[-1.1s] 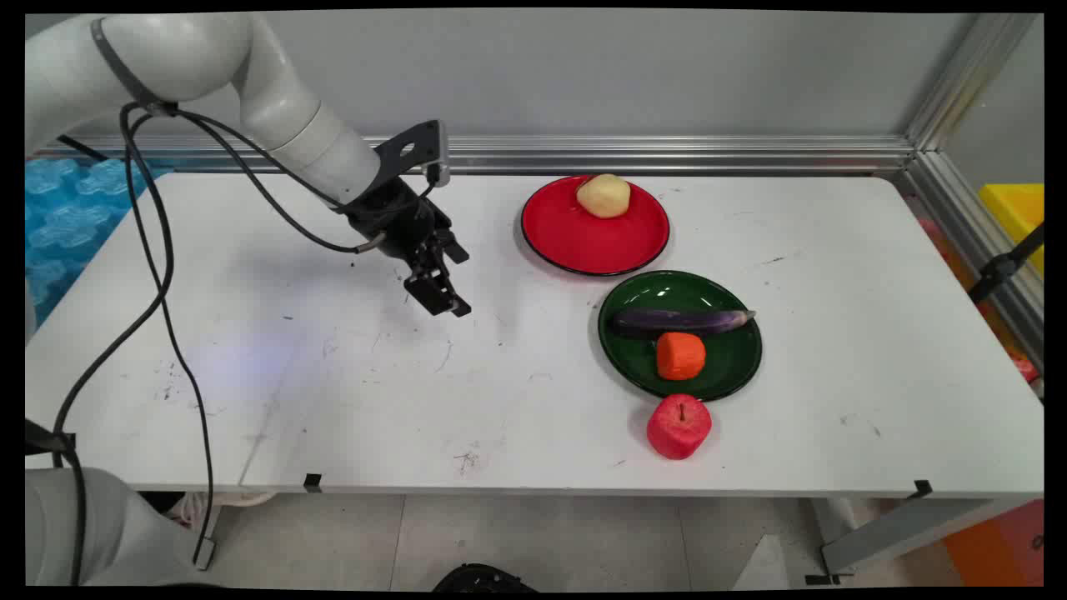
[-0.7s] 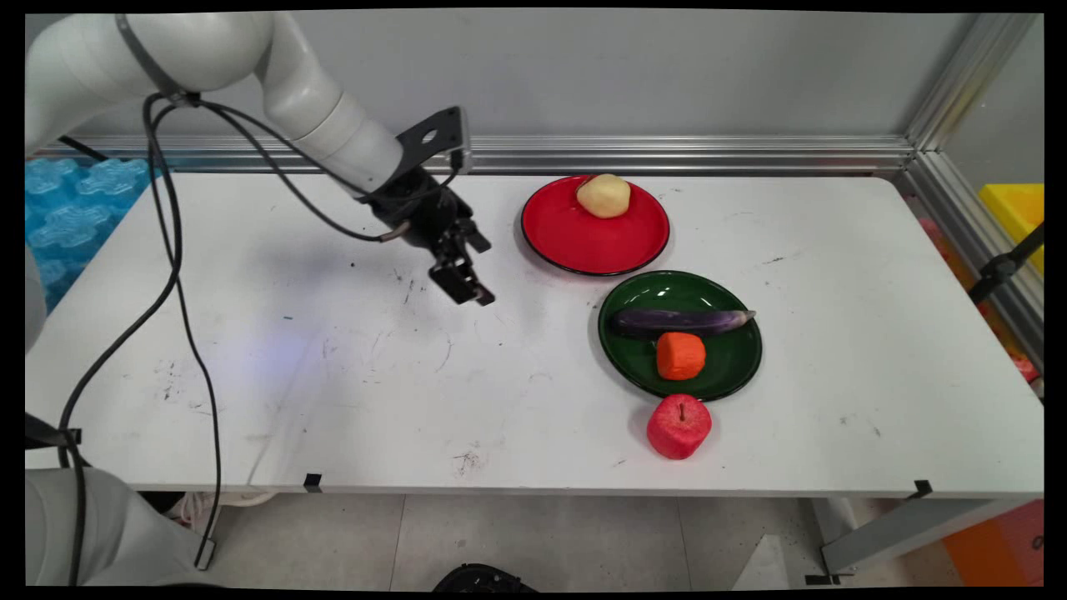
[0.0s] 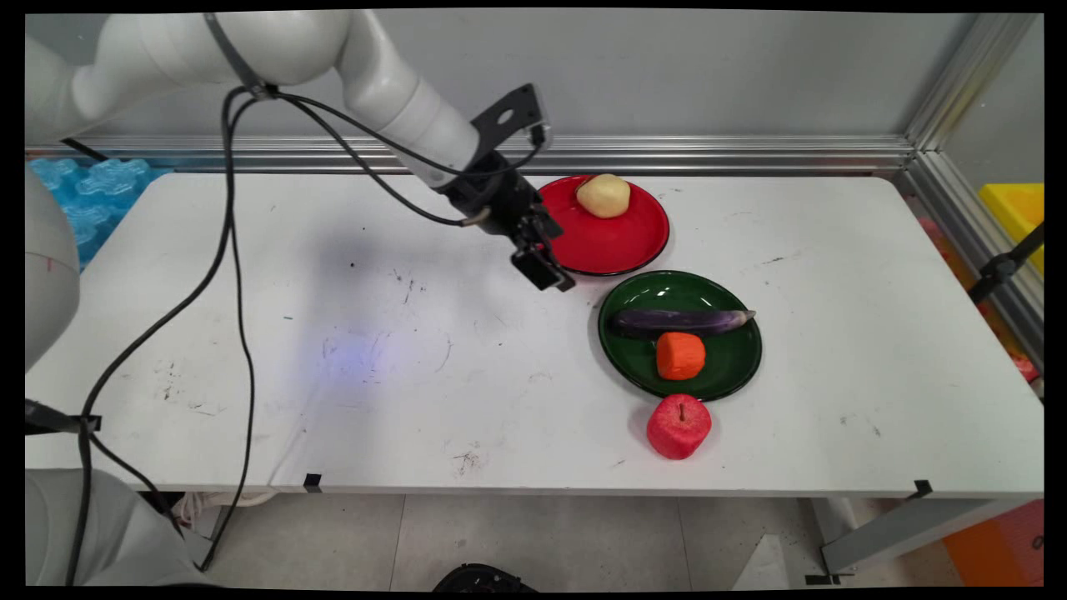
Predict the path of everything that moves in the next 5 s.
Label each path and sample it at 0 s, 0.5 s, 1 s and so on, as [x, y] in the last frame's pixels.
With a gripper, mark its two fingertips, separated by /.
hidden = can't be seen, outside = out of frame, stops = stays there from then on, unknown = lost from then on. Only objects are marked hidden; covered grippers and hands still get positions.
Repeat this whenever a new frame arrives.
purple eggplant: [680, 322] [680, 322] [680, 322] [680, 322] [681, 321] [684, 315] [692, 297] [680, 272] [655, 242] [593, 261] [537, 283]
robot gripper: [568, 285]/[558, 233] [610, 305]/[598, 252] [632, 323]/[626, 269] [637, 336]/[638, 282] [644, 341]/[646, 294] [651, 334]/[651, 301] [658, 312]/[658, 282] [646, 285]/[646, 258] [624, 255]/[622, 230] [559, 271]/[559, 245] [506, 290]/[507, 265]

